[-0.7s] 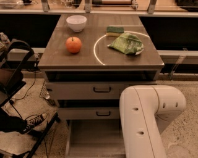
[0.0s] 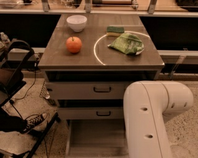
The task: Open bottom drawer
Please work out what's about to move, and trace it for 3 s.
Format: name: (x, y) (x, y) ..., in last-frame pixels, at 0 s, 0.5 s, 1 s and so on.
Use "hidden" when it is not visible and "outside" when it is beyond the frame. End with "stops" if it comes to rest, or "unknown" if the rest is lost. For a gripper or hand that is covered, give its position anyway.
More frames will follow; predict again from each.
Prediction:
gray drawer: (107, 140) (107, 140) (107, 140) (107, 140) (107, 140) (107, 141) (107, 145)

